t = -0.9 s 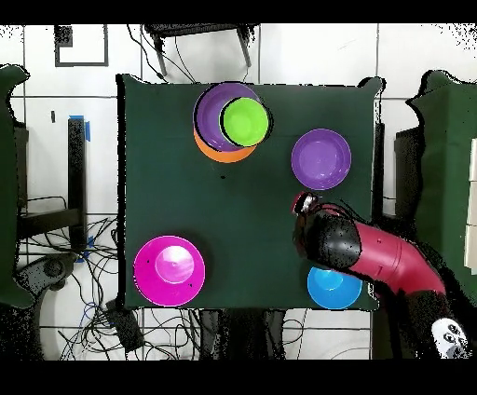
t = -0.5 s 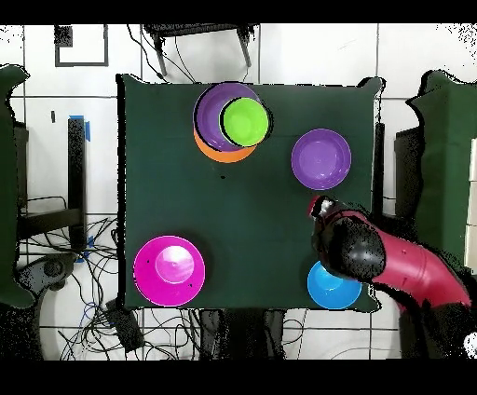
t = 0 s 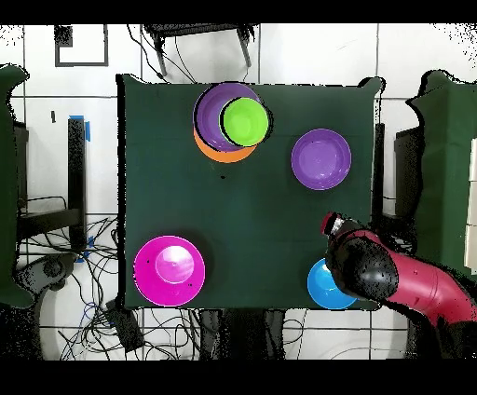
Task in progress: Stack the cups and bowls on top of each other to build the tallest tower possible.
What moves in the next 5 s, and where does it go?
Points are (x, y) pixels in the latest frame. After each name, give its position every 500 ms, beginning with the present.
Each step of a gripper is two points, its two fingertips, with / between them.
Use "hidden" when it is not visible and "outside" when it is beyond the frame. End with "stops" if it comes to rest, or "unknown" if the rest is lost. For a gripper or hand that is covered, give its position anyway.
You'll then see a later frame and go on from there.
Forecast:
gripper: (338, 213)/(353, 219) (329, 226)/(344, 232) (319, 235)/(333, 240) (313, 242)/(327, 247) (308, 268)/(321, 272) (302, 282)/(315, 286) (297, 288)/(310, 292) (301, 293)/(314, 297) (305, 297)/(318, 300) (305, 294)/(318, 298) (302, 291)/(316, 294)

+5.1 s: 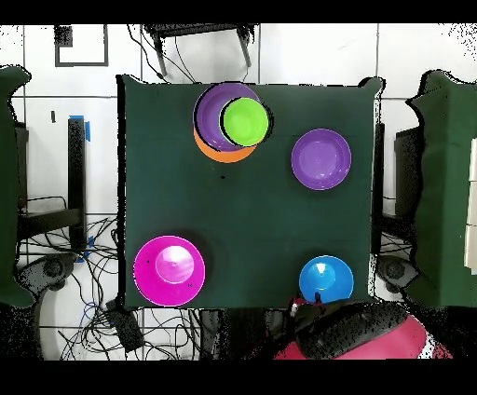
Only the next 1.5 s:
gripper: (302, 290)/(316, 293) (302, 285)/(316, 288) (298, 279)/(311, 281) (299, 275)/(299, 275)

